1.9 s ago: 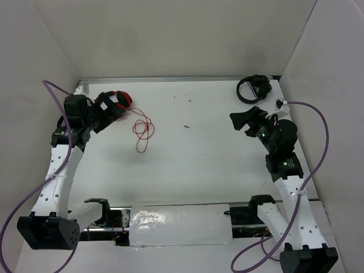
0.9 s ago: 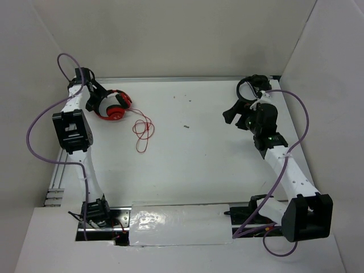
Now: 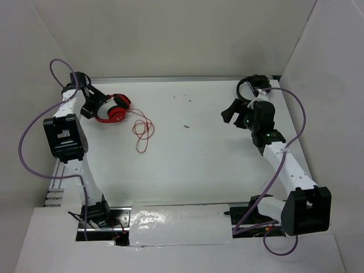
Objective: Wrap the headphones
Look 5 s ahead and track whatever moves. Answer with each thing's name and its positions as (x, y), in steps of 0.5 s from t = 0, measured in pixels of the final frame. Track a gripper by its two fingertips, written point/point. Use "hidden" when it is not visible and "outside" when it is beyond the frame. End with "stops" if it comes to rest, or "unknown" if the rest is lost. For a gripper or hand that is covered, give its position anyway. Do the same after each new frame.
red wired headphones: (113, 109) (113, 108) (114, 108) (141, 119) (157, 134) (163, 139) (167, 143) (168, 141) (167, 123) (159, 83) (151, 57)
robot's left gripper: (94, 115)/(105, 102) (93, 120)/(103, 107) (102, 120)/(102, 119) (129, 123)/(129, 122) (140, 146)/(140, 146) (145, 148)/(146, 148) (139, 147)/(156, 137) (139, 140)/(154, 137) (148, 142)/(149, 142) (140, 98)/(141, 97) (128, 59)/(129, 59)
robot's right gripper: (222, 113)/(238, 117) (220, 113)/(236, 117) (219, 114)/(234, 117) (183, 126)/(199, 120) (166, 134)/(182, 124) (172, 135)/(182, 131) (177, 134)/(185, 129) (179, 128)/(186, 122) (179, 124)/(186, 118) (195, 121)/(215, 109) (189, 139)/(205, 126)

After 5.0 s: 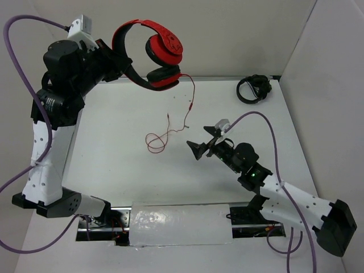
red wired headphones: (151, 55) (153, 59) (150, 66) (149, 81) (169, 117) (188, 146) (190, 148) (181, 136) (175, 126) (169, 108) (164, 110)
robot's left gripper: (129, 59)/(130, 58) (134, 59)/(135, 59) (133, 72)/(133, 72) (134, 96)/(134, 96) (163, 107)/(163, 108) (175, 138)/(175, 138) (170, 140)/(171, 141) (157, 135)/(158, 135) (154, 130)/(154, 130) (152, 112)/(153, 112) (151, 110)/(152, 110)
robot's right gripper: (187, 140)/(203, 127) (172, 142)/(183, 128) (186, 135)/(186, 135) (204, 147)/(204, 147) (209, 136)/(209, 136) (206, 119)/(206, 119) (201, 121)/(201, 121) (188, 132)/(189, 132) (170, 150)/(171, 149) (170, 162)/(172, 159) (177, 150)/(177, 150)

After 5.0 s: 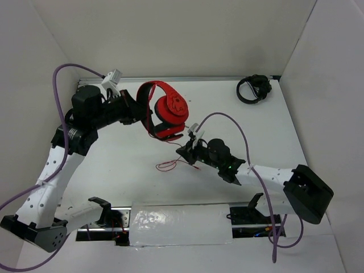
red wired headphones: (164, 110) (169, 119) (180, 138) (183, 139) (181, 133) (177, 128) (173, 117) (170, 99) (165, 87) (164, 82) (165, 83)
robot's left gripper: (151, 110)/(152, 110) (155, 117)/(155, 118) (166, 129)/(167, 130) (167, 126)/(168, 126) (158, 120)/(159, 120) (152, 121)/(152, 121) (157, 112)/(158, 112) (147, 108)/(148, 107) (145, 95)/(146, 94) (146, 89)/(147, 89) (148, 87)/(149, 87)
robot's right gripper: (177, 149)/(177, 149) (187, 123)/(187, 123) (200, 113)/(200, 113) (198, 119)/(198, 119) (195, 123)/(195, 123) (192, 123)/(191, 122) (178, 151)/(176, 149) (164, 170)/(164, 168) (171, 169)/(178, 150) (176, 158)/(188, 145) (166, 150)/(178, 142)

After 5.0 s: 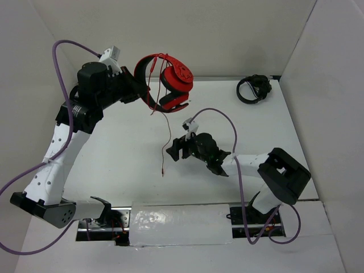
red wired headphones: (166, 83) (164, 75) (161, 87) (160, 119) (177, 137) (181, 136) (179, 126) (178, 117) (179, 110) (177, 100) (177, 100)
robot's left gripper: (148, 87)/(149, 87) (148, 79)/(149, 79) (143, 84)/(144, 84) (154, 106)/(154, 106) (166, 131)/(167, 131) (161, 131)/(162, 131) (157, 128)/(157, 128) (157, 122)/(158, 122) (159, 121)/(160, 121) (161, 111)/(162, 111) (164, 106)/(165, 105)
robot's right gripper: (166, 150)/(178, 142) (148, 154)/(157, 146) (175, 142)/(175, 142) (194, 115)/(194, 115) (210, 86)/(210, 86) (200, 92)/(200, 92) (202, 94)/(202, 94) (172, 123)/(172, 123) (161, 138)/(161, 137) (163, 145)/(164, 145) (170, 141)/(170, 141)

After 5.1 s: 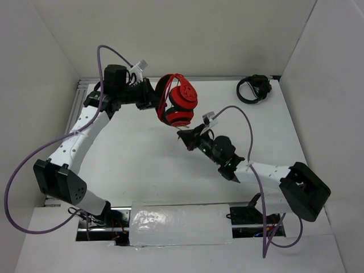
red wired headphones: (177, 100) (184, 112) (194, 127) (214, 146) (234, 166) (241, 169) (243, 170) (239, 167) (238, 168) (243, 166) (249, 164)
robot's left gripper: (166, 104)/(166, 104) (177, 105)/(178, 106) (183, 108)/(184, 108) (213, 130)/(213, 131) (237, 150)/(238, 151) (244, 149)/(244, 149) (245, 147)/(245, 148) (238, 145)/(238, 146) (239, 147)/(239, 147) (240, 145)/(240, 146) (242, 135)/(244, 149)
robot's right gripper: (178, 131)/(178, 131) (196, 120)/(196, 120) (201, 127)/(201, 127) (227, 147)/(227, 147) (244, 174)/(244, 174) (246, 170)/(253, 185) (252, 172)/(260, 191) (251, 167)/(259, 184) (255, 160)/(263, 177) (258, 146)/(267, 164) (263, 145)/(272, 163)

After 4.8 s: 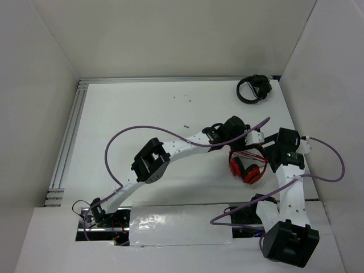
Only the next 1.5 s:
robot's left gripper: (242, 136)/(244, 148) (244, 131)/(247, 149) (204, 115)/(217, 129) (129, 147)/(148, 142)
robot's right gripper: (262, 144)/(271, 162) (266, 143)/(274, 161) (265, 133)/(276, 150) (256, 127)/(269, 140)

